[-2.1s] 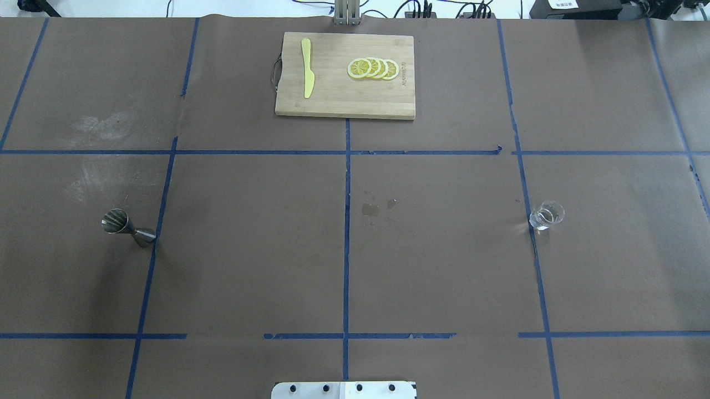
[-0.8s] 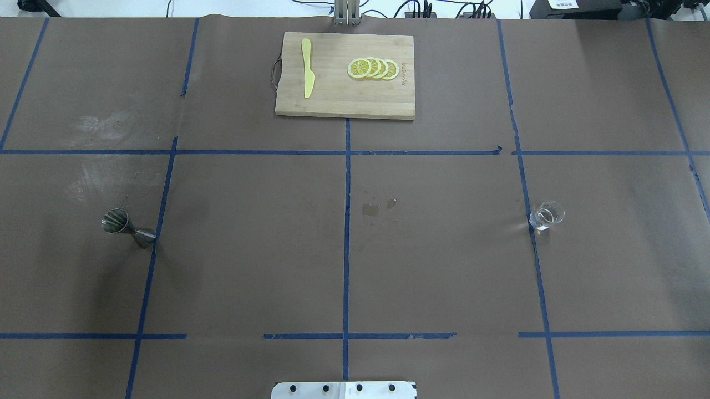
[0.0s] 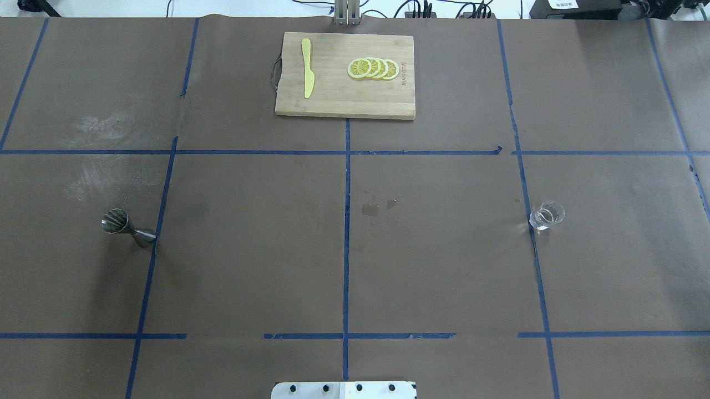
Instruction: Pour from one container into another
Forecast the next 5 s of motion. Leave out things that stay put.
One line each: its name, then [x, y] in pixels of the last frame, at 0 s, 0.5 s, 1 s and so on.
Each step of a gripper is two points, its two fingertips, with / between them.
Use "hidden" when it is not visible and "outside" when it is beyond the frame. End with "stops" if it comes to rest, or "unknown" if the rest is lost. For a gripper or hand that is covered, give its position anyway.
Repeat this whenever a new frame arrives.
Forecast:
robot's left gripper: outside outside [24, 113]/[66, 128] [49, 139]/[99, 146] [45, 163]/[97, 165] [73, 189]/[121, 192] [94, 211]/[139, 215] [103, 224]/[147, 229] [115, 230]/[159, 235] stops

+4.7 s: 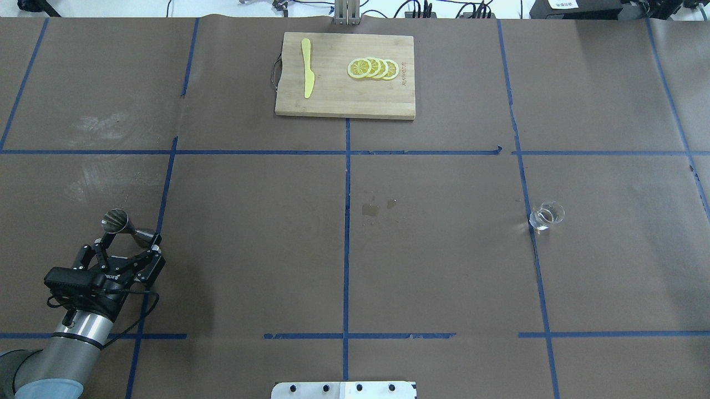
steel jigger: [128, 228] [128, 228] [128, 228] [128, 228] [128, 228] [128, 228] [127, 226] [126, 224] [129, 221] [191, 219] [254, 204]
robot's left gripper: [117, 232]/[159, 237] [117, 232]/[159, 237] [118, 232]/[160, 238] [119, 226]/[157, 231] [122, 222]/[154, 225] [128, 222]/[150, 224] [133, 221]/[146, 223] [135, 220]/[144, 221] [141, 215]/[151, 218] [205, 214]/[214, 218] [270, 197]/[277, 205]

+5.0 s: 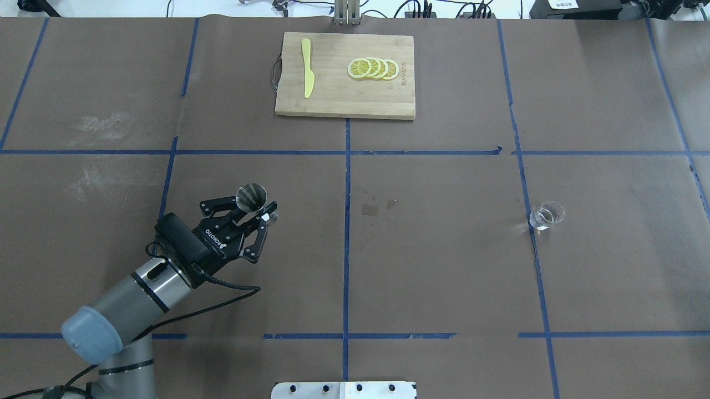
steel jigger: [256, 204] [306, 174] [354, 146] [352, 146] [351, 146] [348, 145] [342, 143] [338, 142] [336, 142] stops
robot's left gripper: [271, 196]/[278, 204] [319, 159]/[323, 169] [358, 153]/[361, 164] [361, 160]/[364, 171] [357, 157]/[360, 168] [353, 156]/[356, 167] [347, 153]/[350, 164] [343, 152]/[346, 162] stops
robot's right gripper: outside outside outside outside [691, 148]/outside [624, 171]/[671, 181] [574, 193]/[621, 199] [547, 204]/[590, 207] [547, 208]/[591, 209] [532, 211]/[575, 211] [531, 213]/[573, 213]

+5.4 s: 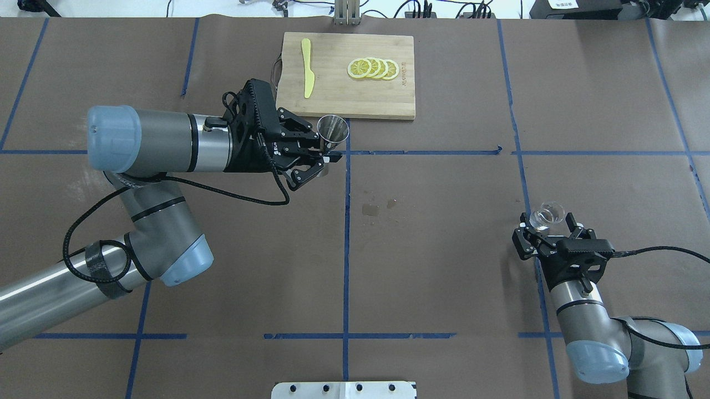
small clear glass cup: [547, 216] [547, 216] [547, 215] [545, 211] [536, 199] [529, 179] [509, 159] [467, 137] [436, 116] [421, 103] [408, 104]
robot's right gripper: [524, 214]/[566, 214] [530, 211]/[559, 211] [533, 209]/[559, 209] [534, 208]/[556, 207] [521, 192]/[544, 191] [512, 171]/[536, 169] [498, 157]/[523, 152] [446, 134]/[471, 127] [420, 118]/[448, 107] [403, 108]/[432, 94] [389, 106]/[418, 91]

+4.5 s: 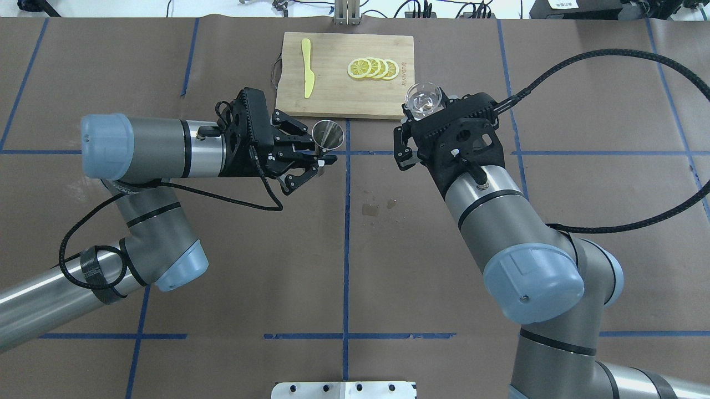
small clear glass cup: [423, 103] [409, 104] [395, 104] [385, 106] [377, 109] [372, 112] [371, 114] [369, 117] [363, 121] stops
robot's right gripper: [405, 109]/[434, 95] [389, 105]/[418, 90] [382, 109]/[410, 93] [373, 119]/[401, 103] [363, 118]/[390, 101] [363, 122]/[389, 105] [362, 125]/[389, 107] [361, 128]/[386, 110] [354, 133]/[380, 115] stops

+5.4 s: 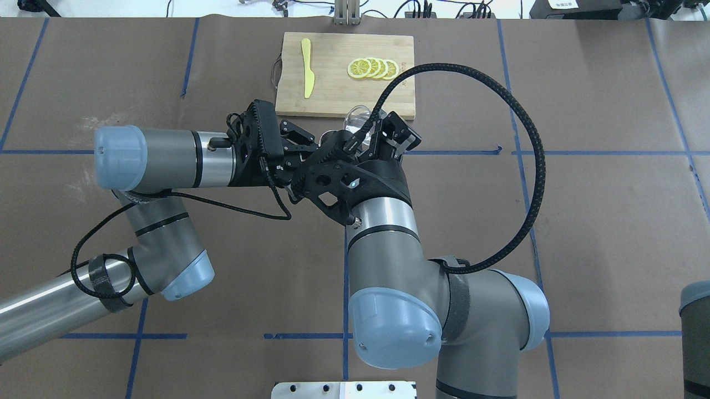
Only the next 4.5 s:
robot's right gripper: [355, 136]/[378, 116] [353, 137]/[375, 116] [353, 133]/[372, 112] [350, 129]/[367, 108] [350, 128]/[367, 107] stops

